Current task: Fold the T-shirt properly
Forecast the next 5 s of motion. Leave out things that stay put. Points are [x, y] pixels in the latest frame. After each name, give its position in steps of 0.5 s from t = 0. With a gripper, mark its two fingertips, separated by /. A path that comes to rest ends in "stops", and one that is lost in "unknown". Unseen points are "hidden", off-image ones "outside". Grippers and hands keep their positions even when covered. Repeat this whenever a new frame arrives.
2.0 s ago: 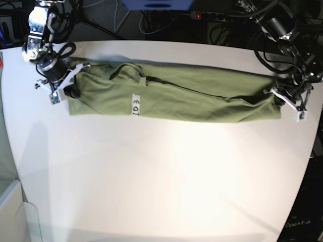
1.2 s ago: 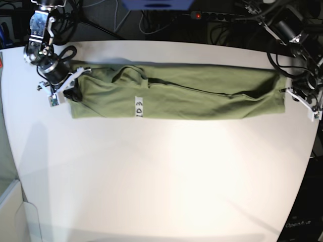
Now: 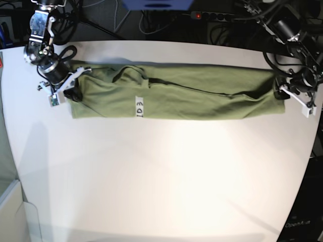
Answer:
green T-shirt: [175, 93] [175, 93] [175, 93] [175, 93] [175, 93] [176, 89] [176, 86] [175, 87] [170, 91] [167, 96] [164, 96]
robot's left gripper: [290, 91]/[275, 93] [281, 98]/[268, 101] [284, 93]/[271, 96] [287, 89]/[273, 89] [277, 94]/[262, 94] [257, 97]/[255, 97] [278, 84]/[277, 84] [272, 94]/[270, 94] [253, 119]/[251, 118] [234, 125]/[232, 124] [231, 120]/[228, 120]
robot's right gripper: [79, 101]/[79, 101] [79, 101]/[79, 101] [80, 101]/[79, 101] [80, 102]/[79, 102] [80, 104]/[79, 104] [80, 104]/[79, 104] [80, 104]/[79, 104] [80, 104]/[79, 104] [84, 104]/[83, 104] [85, 104]/[84, 104] [90, 105]/[89, 105]

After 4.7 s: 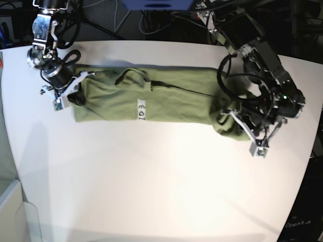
green T-shirt: [167, 97] [163, 96] [156, 96] [150, 96] stops
robot's left gripper: [241, 127]/[239, 126] [231, 122]/[229, 122] [206, 129]/[203, 129] [183, 113]/[181, 113] [176, 109]/[174, 109] [164, 115]/[163, 115] [168, 115]/[161, 118] [187, 118]/[175, 127] [202, 104]/[201, 105] [215, 102]/[215, 103] [218, 102]/[217, 103]

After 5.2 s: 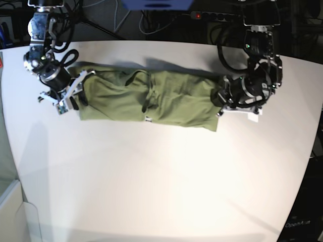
green T-shirt: [149, 97] [149, 97] [149, 97] [150, 97] [151, 100] [162, 102] [172, 103] [177, 104] [182, 105] [185, 101] [187, 99]
robot's left gripper: [218, 102]/[218, 102] [217, 100]/[217, 101] [217, 98]/[217, 98] [217, 97]/[217, 98] [216, 95]/[215, 95] [215, 95]/[214, 95] [214, 96]/[214, 96] [214, 96]/[213, 96] [215, 94]/[214, 94] [219, 92]/[219, 92] [238, 91]/[237, 91]
robot's right gripper: [88, 107]/[80, 110] [92, 106]/[69, 112] [99, 93]/[72, 98] [91, 95]/[82, 97] [80, 109]/[79, 109] [124, 111]/[122, 112] [159, 123]/[158, 124] [179, 115]/[177, 117] [199, 113]/[198, 115] stops

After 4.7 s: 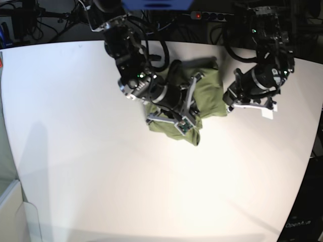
green T-shirt: [187, 99] [188, 98] [185, 100] [188, 98] [188, 96] [187, 96] [188, 96] [185, 98] [176, 102] [173, 111] [173, 113]
robot's left gripper: [229, 104]/[228, 104] [237, 93]/[236, 93] [223, 104]/[223, 105] [223, 105]/[223, 106] [224, 105]/[223, 106] [226, 105]/[226, 106] [241, 95]/[241, 95] [213, 75]/[212, 75] [205, 85]/[205, 85] [222, 150]/[221, 150] [226, 97]/[226, 97]
robot's right gripper: [198, 113]/[196, 115] [203, 110]/[201, 112] [207, 105]/[205, 107] [221, 97]/[220, 99] [220, 100]/[218, 101] [235, 85]/[216, 105] [191, 103]/[174, 119] [138, 114]/[137, 114] [144, 95]/[144, 96] [165, 75]/[164, 76] [151, 91]/[151, 91]

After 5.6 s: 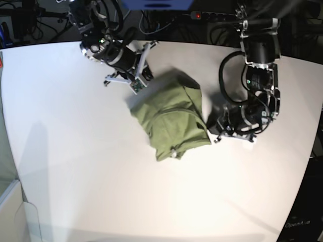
green T-shirt: [173, 116] [160, 117] [152, 115] [143, 113] [143, 113] [144, 114] [148, 115] [148, 115] [148, 115] [148, 114] [147, 112]
robot's left gripper: [212, 128]/[212, 129] [176, 146]/[176, 146] [223, 127]/[222, 127] [218, 134]/[217, 135] [216, 123]/[216, 124] [224, 111]/[224, 111] [225, 111]/[224, 111] [223, 107]/[223, 107] [223, 96]/[223, 96] stops
robot's right gripper: [152, 79]/[152, 79] [152, 75]/[152, 75] [130, 87]/[130, 87] [114, 96]/[113, 96] [125, 106]/[124, 106] [134, 105]/[133, 106] [137, 104]/[136, 104] [148, 122]/[148, 123] [159, 141]/[158, 141] [162, 144]/[162, 144] [170, 144]/[170, 144]

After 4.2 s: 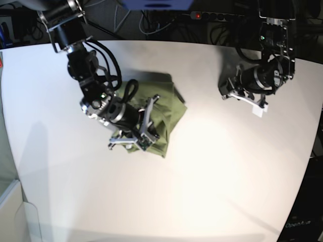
green T-shirt: [148, 115] [148, 114] [148, 112] [148, 111] [139, 113] [138, 114] [137, 115] [133, 118] [131, 115] stops
robot's right gripper: [158, 140]/[157, 140] [165, 150]/[164, 150] [171, 137]/[171, 138] [176, 136]/[175, 136] [167, 142]/[166, 142] [173, 121]/[172, 122] [159, 107]/[158, 108] [157, 109]/[157, 109] [154, 116]/[153, 116] [117, 144]/[117, 145] [118, 138]/[118, 138]

